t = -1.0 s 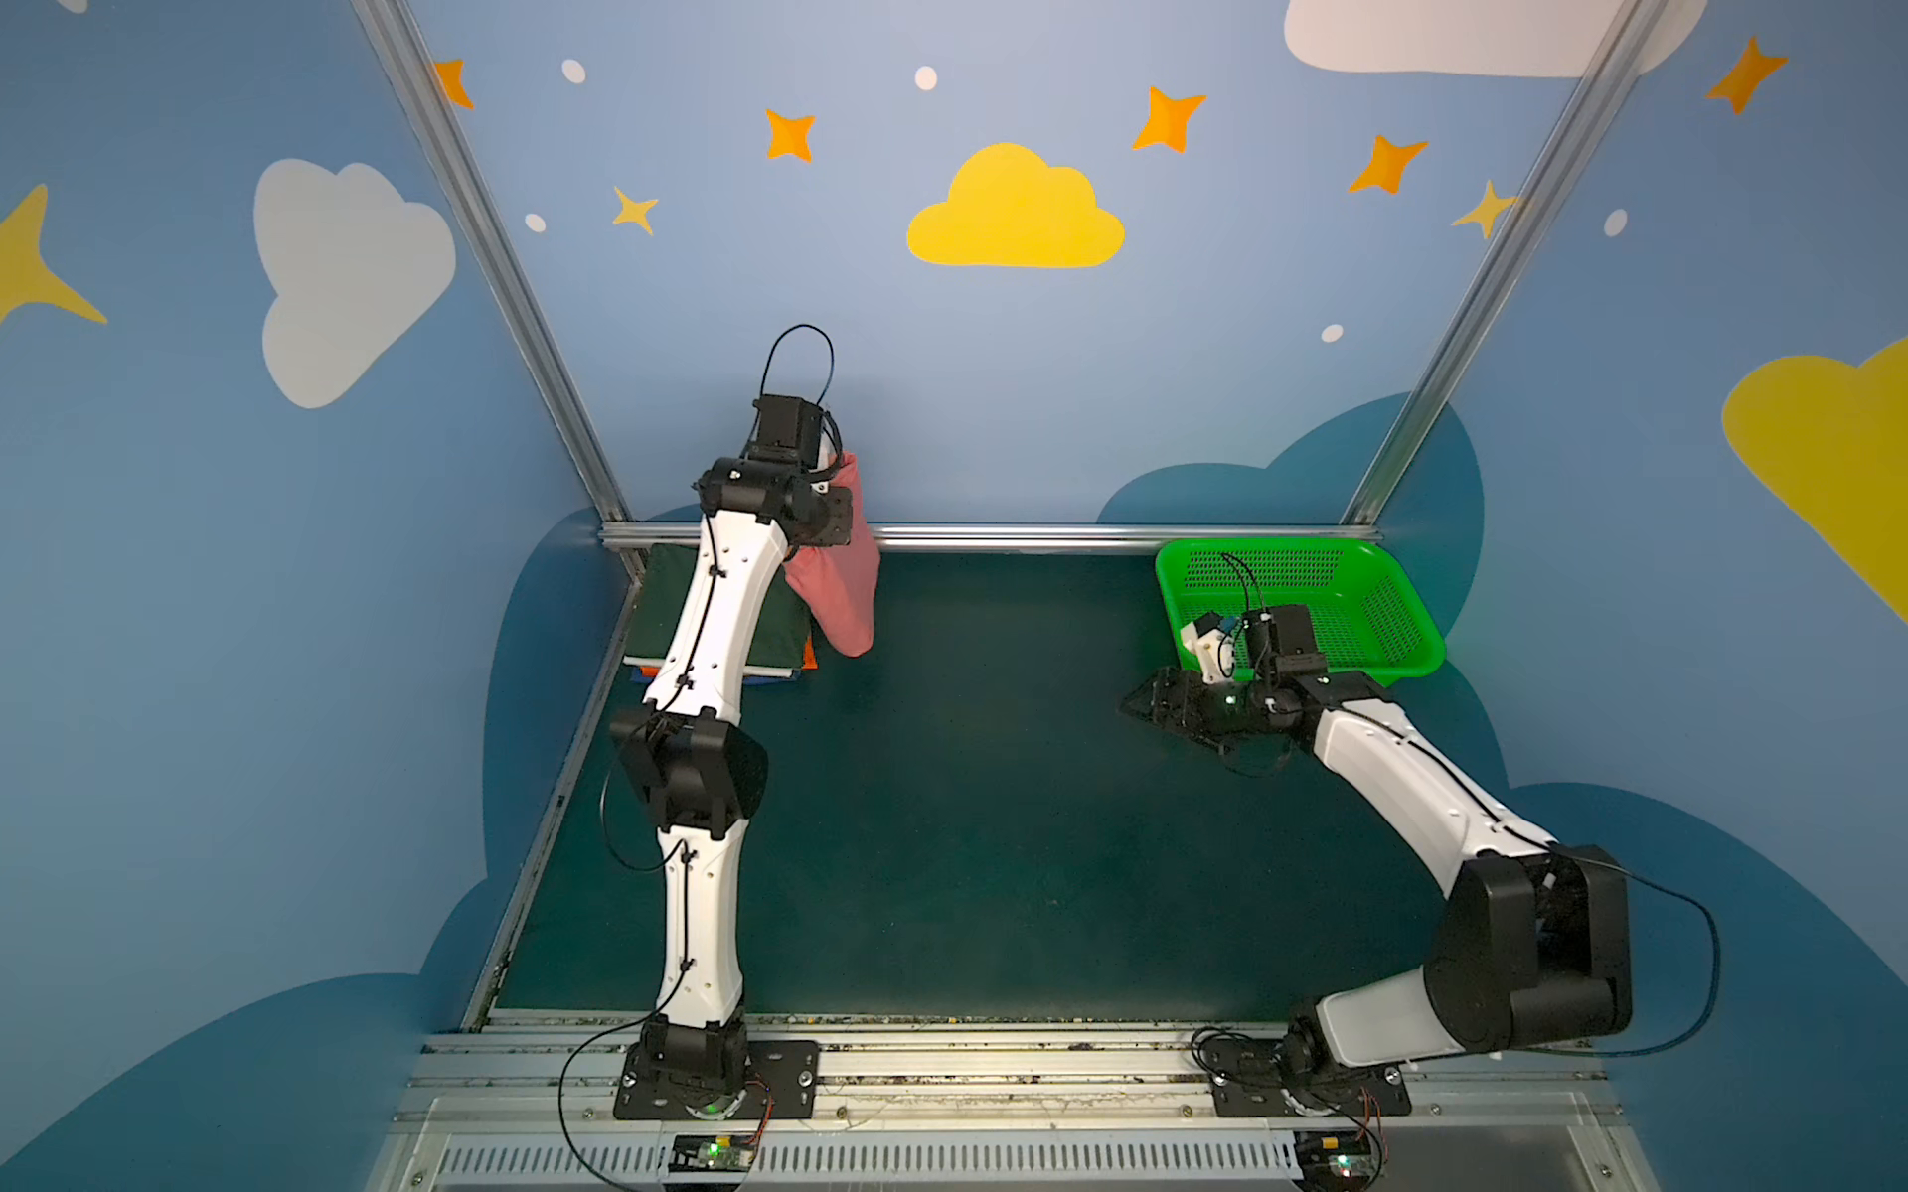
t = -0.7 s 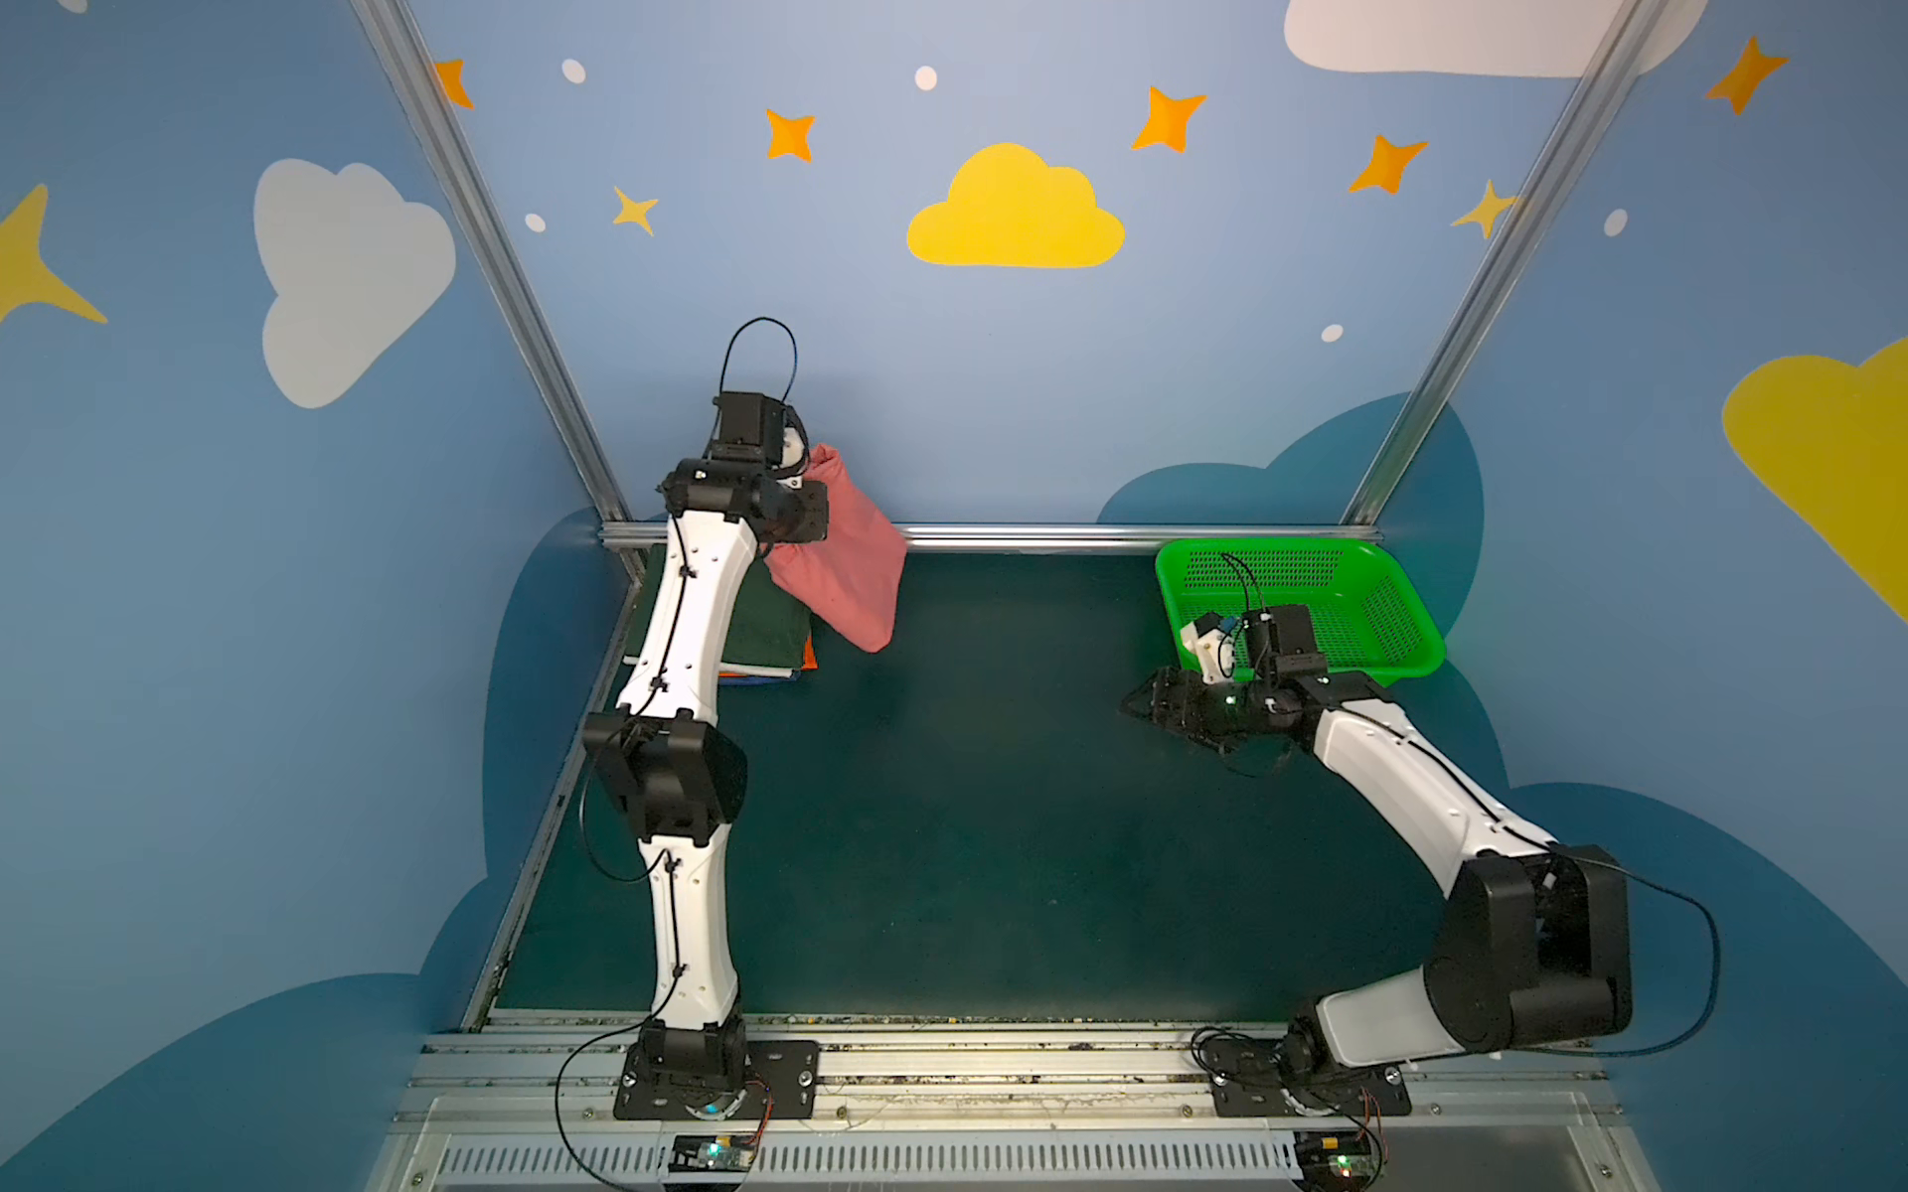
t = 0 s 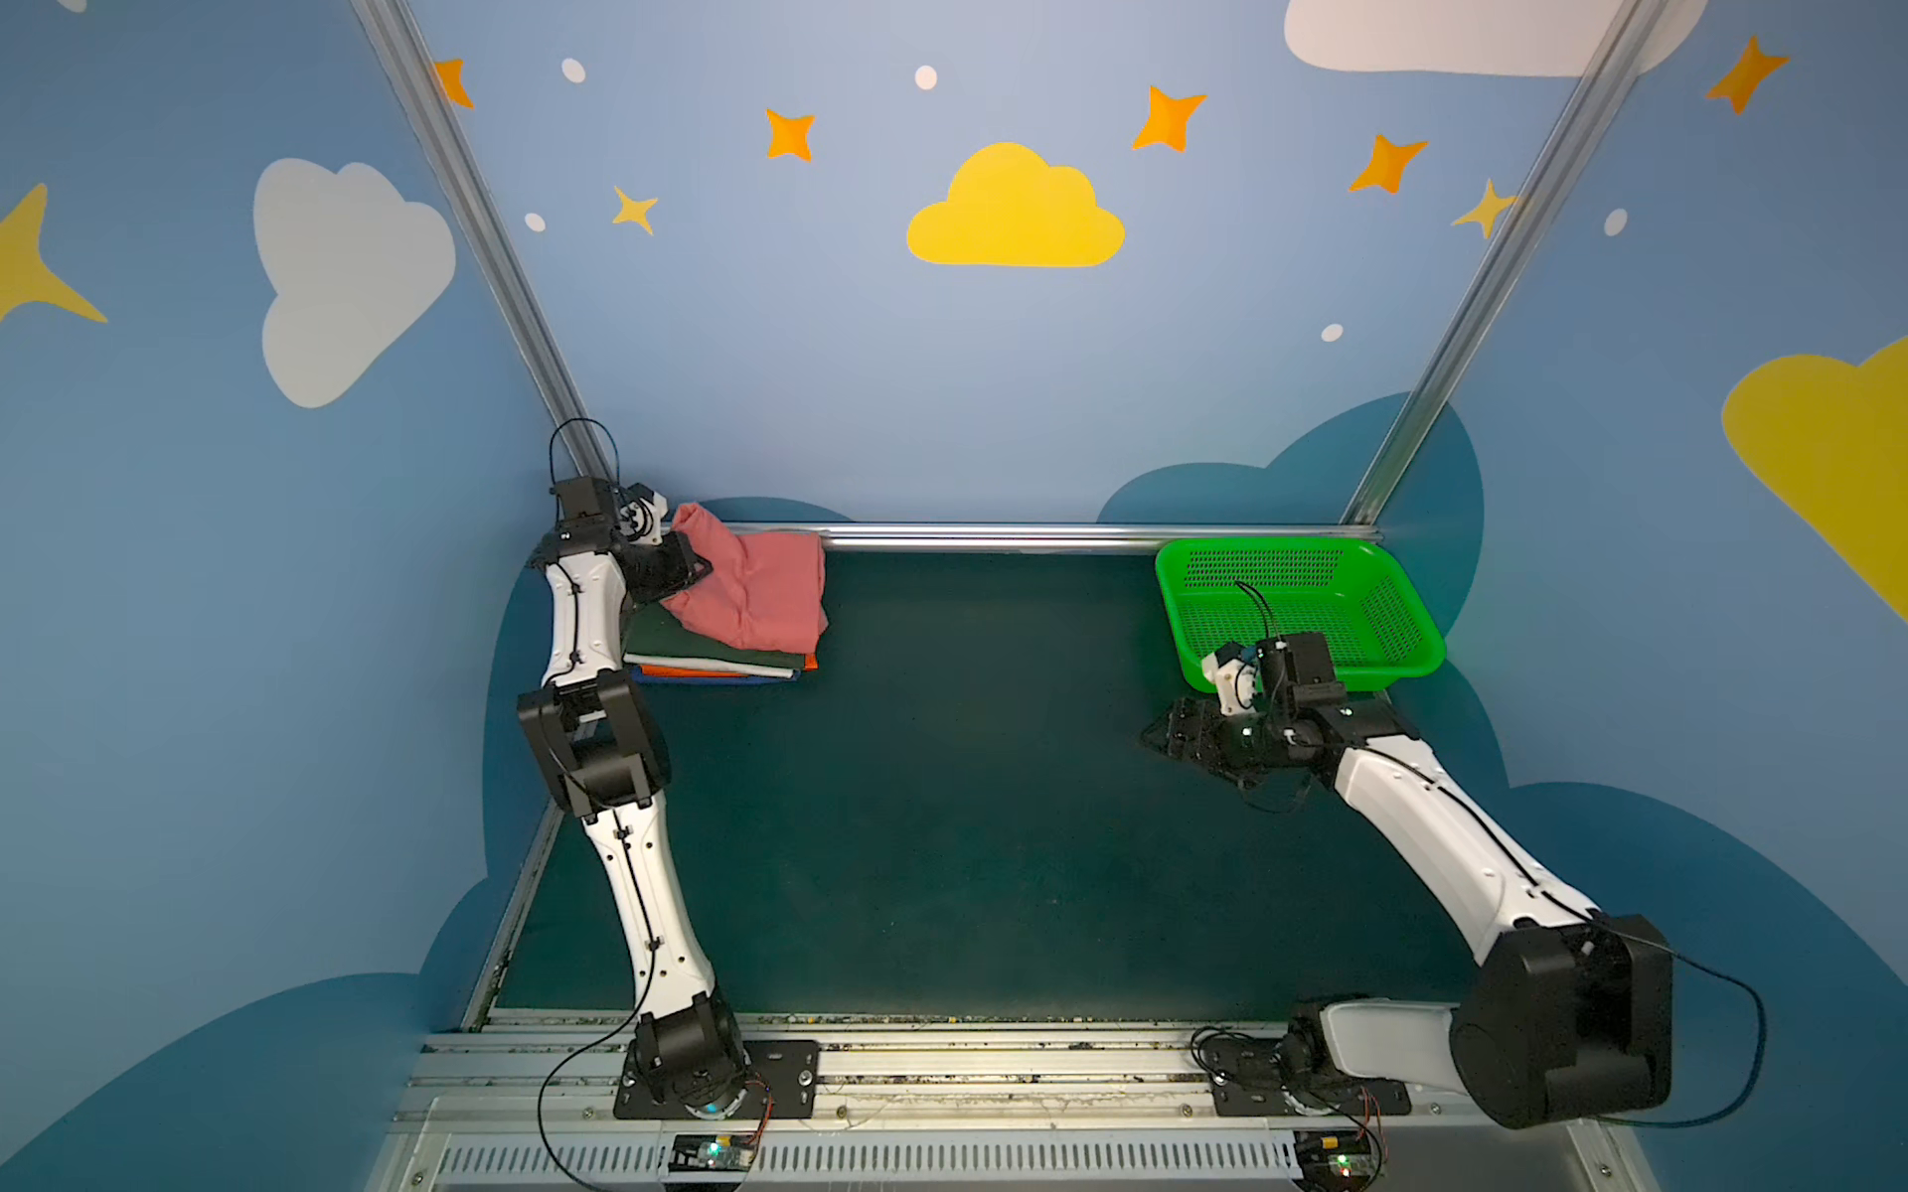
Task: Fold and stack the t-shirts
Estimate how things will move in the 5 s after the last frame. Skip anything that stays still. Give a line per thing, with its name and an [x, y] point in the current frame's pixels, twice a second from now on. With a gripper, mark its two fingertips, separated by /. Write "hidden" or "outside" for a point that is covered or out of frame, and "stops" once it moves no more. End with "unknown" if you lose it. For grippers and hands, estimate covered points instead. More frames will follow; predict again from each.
left gripper: [710, 563]/[710, 572] [681, 543]/[682, 558] [633, 514]/[635, 539] [692, 483]/[701, 513] [705, 541]/[714, 561] [689, 532]/[698, 548] [700, 474]/[712, 505] [776, 611]/[784, 657] [786, 746]/[792, 781] [804, 754]/[808, 786] [817, 736]/[823, 769]
right gripper: [1151, 727]/[1142, 742] [1153, 731]/[1144, 749] [1146, 733]/[1137, 751] [1127, 736]/[1115, 754] [1127, 739]/[1115, 757] [1131, 738]/[1119, 756] [1188, 724]/[1179, 748] [1251, 723]/[1242, 755] [1233, 767]/[1227, 797] [1217, 751]/[1211, 782] [1204, 739]/[1198, 771]

